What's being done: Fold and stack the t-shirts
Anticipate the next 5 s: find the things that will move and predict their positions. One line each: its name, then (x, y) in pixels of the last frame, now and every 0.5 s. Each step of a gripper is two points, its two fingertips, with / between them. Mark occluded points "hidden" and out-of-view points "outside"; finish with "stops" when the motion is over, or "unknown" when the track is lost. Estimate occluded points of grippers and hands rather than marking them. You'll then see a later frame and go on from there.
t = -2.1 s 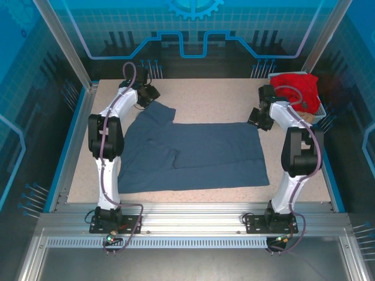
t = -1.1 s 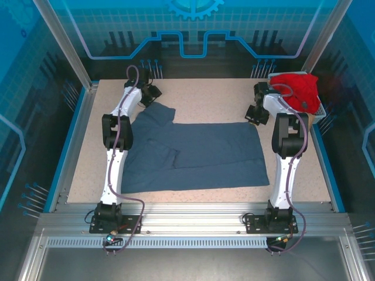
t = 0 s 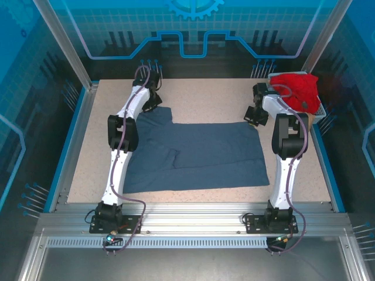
dark blue t-shirt: (187, 154) (188, 152) (189, 159) (190, 166) (191, 167) (191, 167) (191, 167) (191, 167) (190, 168) (190, 167) (193, 162)
robot's left gripper: (151, 109)/(151, 109) (152, 98)/(152, 98) (141, 130)/(141, 130) (132, 160)/(132, 160) (133, 169)/(133, 169) (135, 180)/(135, 180) (135, 182)/(135, 182) (133, 182)/(134, 182) (126, 164)/(135, 157) (126, 148)/(131, 144) (129, 125)/(134, 120)
robot's right gripper: (252, 124)/(252, 124) (253, 117)/(254, 117) (257, 129)/(258, 129) (260, 149)/(260, 149) (262, 149)/(262, 149) (264, 152)/(264, 152) (262, 152)/(267, 154) (261, 152)/(265, 154) (251, 150)/(254, 152) (240, 148)/(243, 149) (245, 134)/(249, 136)

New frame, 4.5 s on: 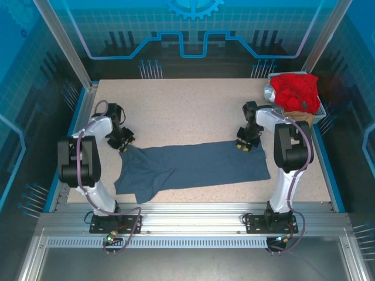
dark blue t-shirt: (190, 167) (193, 162) (195, 156) (197, 151) stops
robot's left gripper: (126, 149)/(131, 144) (129, 125)/(134, 120) (135, 139)/(138, 136) (136, 145)/(141, 141) (138, 147)/(142, 145) (139, 143)/(139, 143) (138, 145)/(138, 144) (138, 151)/(138, 150) (141, 153)/(149, 150) (161, 159)/(169, 156) (172, 160)/(172, 160)
robot's right gripper: (240, 148)/(243, 150) (245, 134)/(249, 136) (240, 134)/(244, 136) (237, 135)/(242, 137) (235, 134)/(240, 137) (235, 134)/(240, 137) (235, 135)/(240, 137) (235, 135)/(239, 137) (227, 128)/(235, 131) (215, 128)/(225, 131) (216, 129)/(225, 132)

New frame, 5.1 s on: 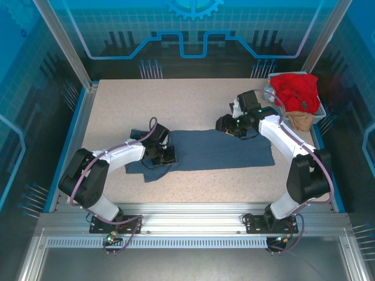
dark blue t-shirt: (197, 151) (197, 151) (197, 152) (197, 152) (197, 152) (197, 152) (198, 151) (199, 150) (199, 150) (199, 148) (200, 141)
robot's left gripper: (173, 162)/(174, 162) (182, 172)/(187, 170) (145, 159)/(151, 156) (140, 165)/(146, 162) (142, 163)/(146, 161) (145, 162)/(145, 162) (143, 157)/(143, 157) (143, 143)/(143, 143) (140, 142)/(143, 141) (149, 143)/(152, 142) (154, 133)/(157, 131)
robot's right gripper: (217, 129)/(226, 132) (220, 130)/(228, 133) (219, 133)/(227, 136) (216, 136)/(224, 139) (216, 136)/(224, 139) (213, 134)/(220, 137) (213, 134)/(220, 137) (213, 134)/(220, 137) (213, 134)/(221, 137) (234, 136)/(240, 140) (241, 146)/(246, 149)

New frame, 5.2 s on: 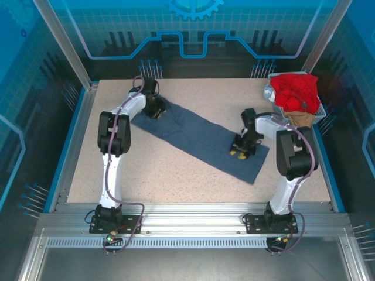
dark blue t-shirt: (200, 138) (199, 143) (198, 142) (202, 141) (207, 140) (207, 140) (207, 140) (207, 140) (206, 140) (205, 139) (205, 132)
robot's left gripper: (161, 116)/(164, 113) (175, 106)/(178, 103) (176, 128)/(178, 125) (193, 112)/(195, 109) (193, 112)/(198, 107) (180, 183)/(190, 179) (185, 199)/(195, 195) (190, 197)/(191, 196) (189, 194)/(189, 193) (183, 195)/(183, 195) (183, 161)/(183, 161)
robot's right gripper: (233, 154)/(239, 157) (209, 143)/(218, 146) (200, 135)/(207, 137) (210, 137)/(216, 141) (211, 135)/(219, 141) (229, 165)/(240, 170) (233, 185)/(244, 191) (231, 187)/(241, 192) (234, 192)/(235, 192) (230, 194)/(230, 194) (226, 161)/(226, 161)

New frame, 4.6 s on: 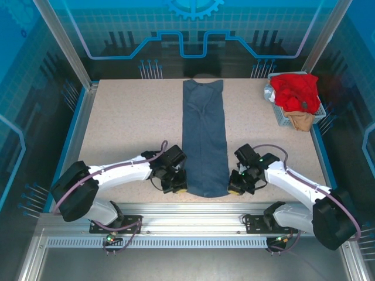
dark blue t-shirt: (205, 139) (204, 131) (204, 122) (203, 115) (203, 115) (203, 115) (203, 135) (201, 140) (199, 145) (197, 149) (197, 149)
robot's left gripper: (184, 190)/(184, 190) (185, 152)/(185, 152) (188, 118)/(188, 118) (179, 124)/(186, 118) (182, 152)/(187, 144) (187, 146)/(187, 145) (184, 165)/(184, 164) (177, 172)/(177, 172) (175, 150)/(176, 150) (175, 130)/(181, 123) (189, 154)/(194, 149)
robot's right gripper: (230, 191)/(230, 191) (225, 152)/(225, 152) (222, 119)/(222, 120) (218, 114)/(229, 122) (222, 144)/(230, 153) (222, 146)/(222, 146) (223, 166)/(224, 166) (229, 171)/(229, 171) (222, 146)/(222, 146) (211, 118)/(220, 126) (217, 144)/(219, 145)

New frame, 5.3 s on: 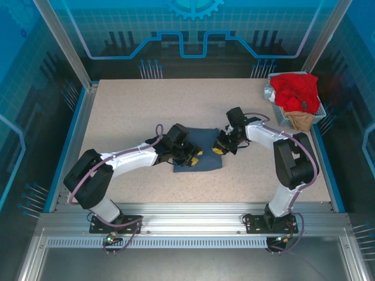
dark blue t-shirt: (197, 149) (197, 150) (197, 149) (194, 145) (183, 137) (141, 117) (133, 110) (125, 104) (121, 100) stops
robot's left gripper: (197, 160)/(201, 154) (189, 167)/(194, 160) (205, 180)/(210, 168) (211, 172)/(213, 165) (201, 156)/(201, 156) (152, 131)/(153, 131) (132, 111)/(132, 111) (128, 121)/(133, 109) (125, 127)/(141, 112) (107, 146)/(130, 144) (114, 136)/(134, 133)
robot's right gripper: (214, 150)/(215, 151) (214, 154)/(217, 156) (215, 141)/(224, 146) (225, 151)/(233, 156) (228, 149)/(236, 155) (229, 148)/(236, 154) (224, 135)/(231, 141) (221, 126)/(230, 133) (220, 113)/(235, 120) (242, 137)/(264, 136) (246, 134)/(267, 133)

